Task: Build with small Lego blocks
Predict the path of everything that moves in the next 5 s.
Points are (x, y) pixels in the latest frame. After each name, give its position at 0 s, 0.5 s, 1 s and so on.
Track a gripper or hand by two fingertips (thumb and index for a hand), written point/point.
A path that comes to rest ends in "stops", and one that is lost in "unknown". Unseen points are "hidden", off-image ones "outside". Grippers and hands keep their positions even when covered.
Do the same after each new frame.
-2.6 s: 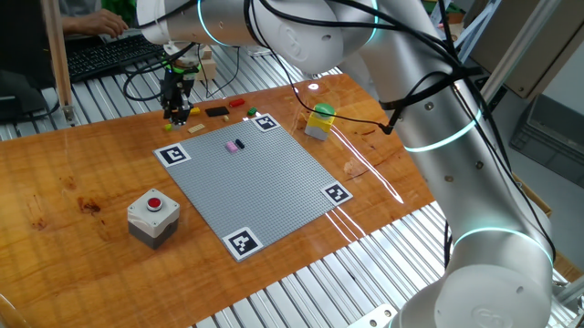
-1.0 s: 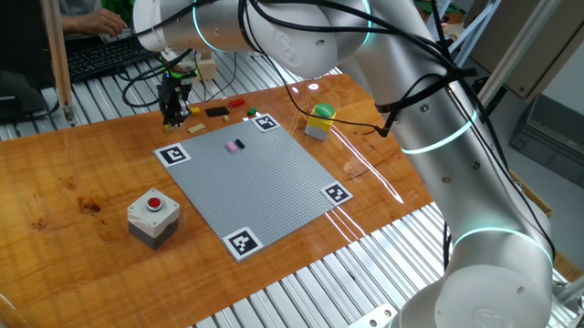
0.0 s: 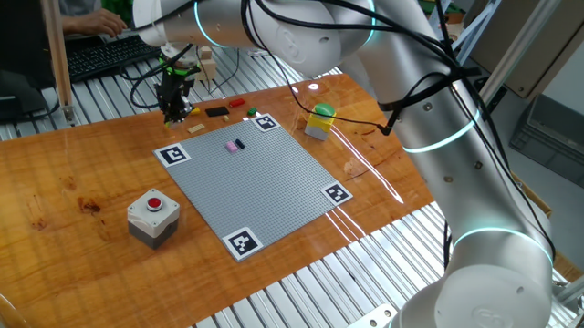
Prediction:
lime green Lego brick: (168, 125) (174, 128) (182, 133) (191, 138) (201, 144) (206, 146) (208, 145) (208, 144) stops
human hand: (115, 36)/(127, 27) (114, 35)/(126, 27) (113, 34)/(125, 27) (111, 31)/(122, 24) (104, 16)/(114, 10) outside outside (106, 27)/(116, 24) stops
gripper: (168, 123)/(171, 126) (173, 125)/(177, 127) (181, 132)/(185, 134) (190, 142)/(195, 142) (199, 147)/(204, 146) (205, 148)/(209, 147) stops

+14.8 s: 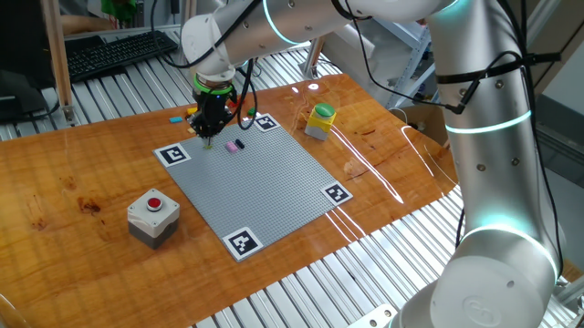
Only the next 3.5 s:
human hand: (106, 29)/(116, 26) (106, 29)/(116, 26) (106, 29)/(116, 26) (106, 29)/(116, 26) (106, 29)/(116, 26) (107, 29)/(116, 25) (113, 26)/(123, 20) (124, 22)/(137, 14)
gripper: (206, 145)/(206, 145) (207, 143)/(207, 143) (209, 141)/(209, 141) (208, 143)/(208, 143) (206, 145)/(206, 145) (207, 143)/(207, 143) (210, 137)/(210, 137) (211, 133)/(211, 133)

